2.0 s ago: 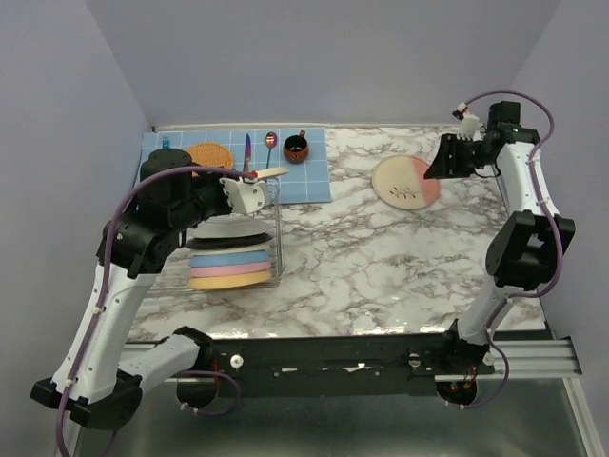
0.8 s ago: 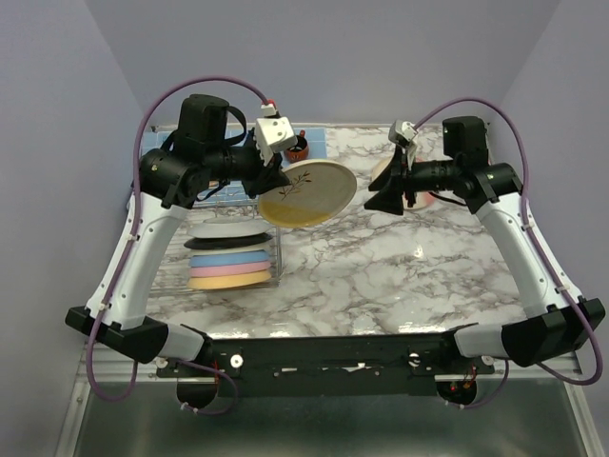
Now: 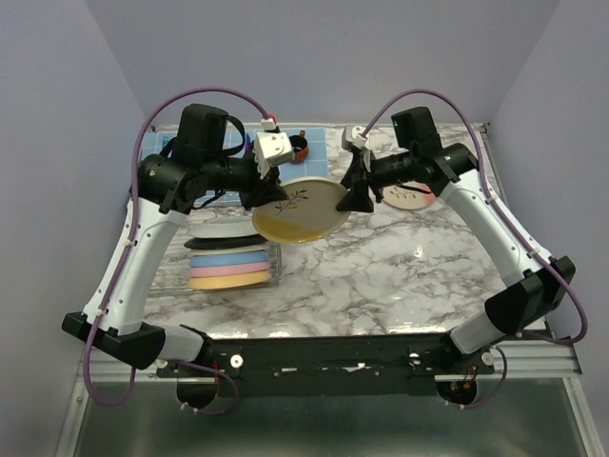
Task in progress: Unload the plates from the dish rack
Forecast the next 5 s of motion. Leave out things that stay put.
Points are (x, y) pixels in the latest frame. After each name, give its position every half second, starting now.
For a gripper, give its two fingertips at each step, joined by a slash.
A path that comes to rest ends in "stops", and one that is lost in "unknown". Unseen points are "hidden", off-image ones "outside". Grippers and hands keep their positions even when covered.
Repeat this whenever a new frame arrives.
cream and yellow plate with twig motif: (302, 209) (299, 210) (299, 208) (328, 198) (380, 156) (407, 154) (410, 157) (411, 164) (410, 167) stops
robot's left gripper: (286, 190)/(288, 194) (284, 190)/(285, 195) (282, 187)/(284, 194) (261, 166)/(270, 193) (256, 177)/(266, 203) (255, 189)/(264, 213) (255, 190)/(264, 214) (254, 193)/(263, 217) stops
robot's right gripper: (336, 208)/(337, 189) (325, 211)/(325, 206) (327, 210)/(328, 204) (341, 210)/(343, 205) (405, 164)/(408, 163) (415, 163)/(417, 164) (421, 173)/(423, 175) (421, 177)/(423, 178) (420, 180)/(422, 182) stops

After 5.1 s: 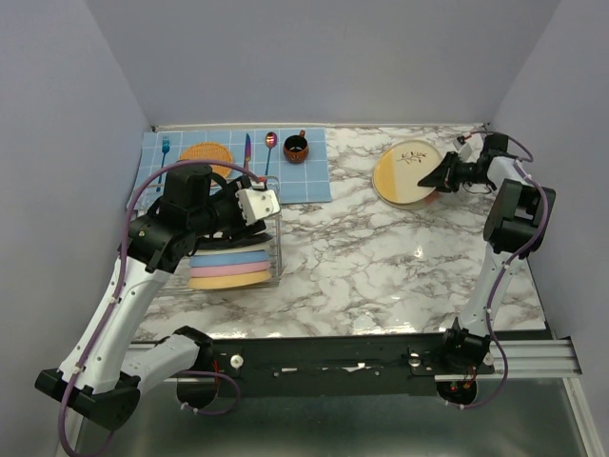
robot's left gripper: (253, 198)/(261, 221) (252, 201)/(260, 224) (252, 204)/(259, 226) (251, 206)/(259, 228) (250, 208)/(258, 230) (249, 210)/(257, 232) (235, 211)/(244, 240) (233, 212)/(241, 243) (232, 220)/(239, 251) (235, 215)/(241, 245) (238, 213)/(243, 238)
robot's right gripper: (419, 184)/(420, 186) (418, 189)/(419, 191) (421, 190)/(424, 196) (422, 188)/(427, 197) (431, 186)/(440, 193) (427, 186)/(436, 192) (401, 174)/(422, 164) (404, 198)/(425, 190) (403, 198)/(424, 189) (402, 204)/(423, 196) (401, 209)/(421, 201)

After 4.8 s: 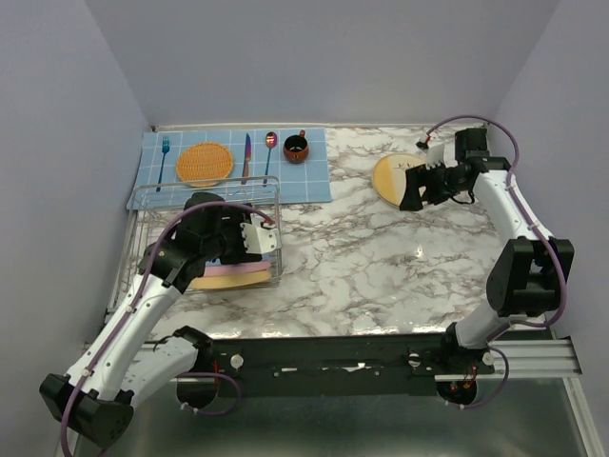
wire dish rack: (202, 234) (202, 234) (202, 234) (202, 234) (202, 235) (202, 238) (202, 243) (203, 247) stops
blue plate: (229, 260) (229, 260) (229, 260) (229, 260) (229, 261) (229, 265) (229, 269) (228, 274) stops
pink plate: (229, 269) (229, 269) (229, 269) (229, 269) (229, 270) (229, 274) (228, 280) (228, 285) stops
pale orange plate: (229, 280) (229, 280) (229, 280) (229, 280) (229, 281) (228, 285) (227, 291) (227, 296) stops
robot's left gripper: (238, 213)/(244, 242) (236, 221)/(238, 236) (236, 225)/(237, 234) (237, 224)/(238, 231) (236, 223)/(236, 229) (230, 224)/(231, 230) (227, 222)/(227, 226) (224, 224)/(225, 228) (220, 218)/(220, 222) (218, 216)/(218, 219) (213, 211)/(213, 214)
robot's right gripper: (401, 207)/(421, 199) (400, 211)/(420, 204) (399, 213)/(419, 205) (399, 213)/(419, 205) (399, 213)/(419, 206) (399, 214)/(418, 207) (398, 215)/(418, 208) stops

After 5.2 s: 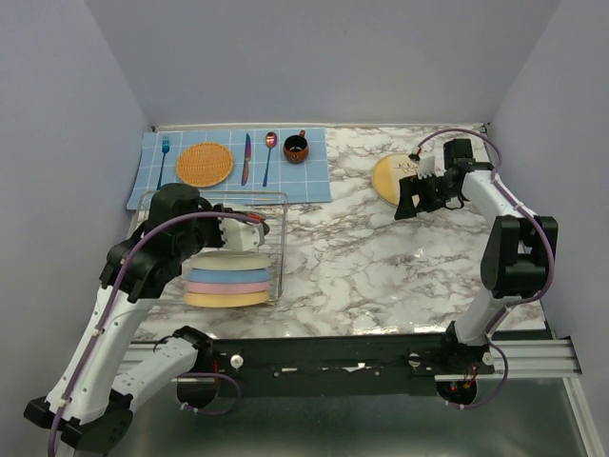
black-rimmed plate: (225, 230) (225, 218) (239, 208) (255, 201) (255, 213) (249, 224) (245, 233) (244, 237) (241, 239) stops
white plate: (226, 220) (226, 213) (235, 203) (246, 196) (247, 207) (243, 216) (238, 224) (236, 227) stops
robot's left gripper: (211, 208)/(211, 211) (207, 198)/(207, 201) (220, 186)/(220, 189) (238, 174)/(239, 177) (241, 186)/(242, 189) (235, 200)/(235, 204) (230, 214)/(231, 217) (229, 220)/(230, 222) (226, 228)/(226, 231) (225, 231)/(225, 234) (227, 234)/(227, 237)
robot's right gripper: (396, 217)/(415, 211) (396, 214)/(415, 208) (370, 190)/(388, 172) (342, 207)/(356, 178) (340, 207)/(354, 178) (340, 212)/(355, 182) (341, 212)/(355, 183) (341, 211)/(356, 183) (340, 213)/(355, 185) (331, 223)/(343, 193) (295, 256)/(299, 224)

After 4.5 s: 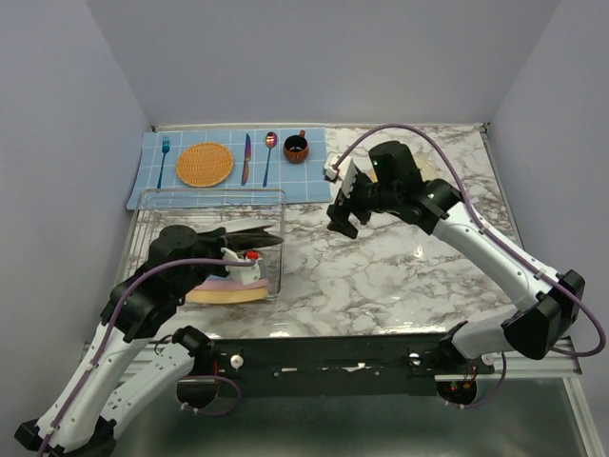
black-rimmed plate: (239, 241) (237, 240) (234, 244) (232, 247) (231, 249) (227, 249) (222, 248) (218, 248) (216, 250) stops
white plate: (233, 228) (231, 228) (228, 229) (226, 232) (225, 234) (220, 234) (216, 234) (212, 235) stops
wire dish rack: (203, 246) (200, 240) (199, 236) (198, 236) (198, 236) (195, 235) (193, 233) (189, 233) stops
blue plate: (227, 274) (226, 266) (226, 261) (226, 261) (226, 261) (221, 260) (218, 259) hidden hidden hidden hidden
pink plate: (226, 285) (226, 276) (226, 271) (226, 271) (226, 270) (221, 269) (217, 268) (213, 268) stops
pale orange plate: (226, 295) (224, 287) (224, 282) (224, 281) (224, 280) (220, 278) (216, 277) (212, 277) (208, 278) stops
robot's left gripper: (225, 231)/(225, 234) (227, 234)/(227, 237) (223, 241)/(223, 244) (219, 248)/(219, 250) (218, 249)/(219, 252) (218, 250)/(219, 252) (213, 251)/(214, 254) stops
robot's right gripper: (327, 226)/(338, 196) (294, 256)/(298, 224) (290, 252)/(294, 220) (288, 251)/(292, 219) (268, 235)/(273, 203) (260, 242)/(264, 210) (250, 242)/(257, 211) (252, 241)/(262, 213) (251, 243)/(262, 215) (252, 261)/(259, 230) (251, 277)/(254, 247)

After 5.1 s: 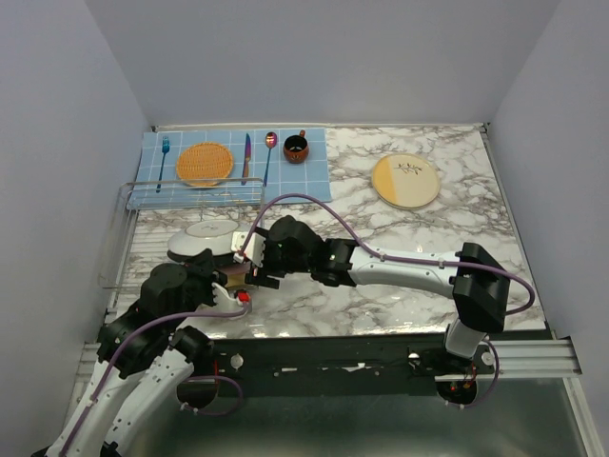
robot's left gripper: (211, 256)/(212, 259) (211, 259)/(211, 262) (214, 262)/(214, 269) (214, 262)/(214, 269) (214, 262)/(214, 270) (214, 263)/(214, 269) (214, 260)/(215, 271) (213, 258)/(214, 271) (206, 246)/(210, 261) (221, 239)/(223, 262) (233, 227)/(234, 251)
robot's right gripper: (251, 277)/(254, 247) (255, 267)/(259, 238) (261, 237)/(269, 208) (258, 237)/(266, 208) (262, 253)/(268, 225) (260, 260)/(266, 233) (254, 257)/(260, 229) (253, 255)/(260, 228) (254, 255)/(260, 227) (261, 243)/(270, 215) (282, 228)/(294, 200)

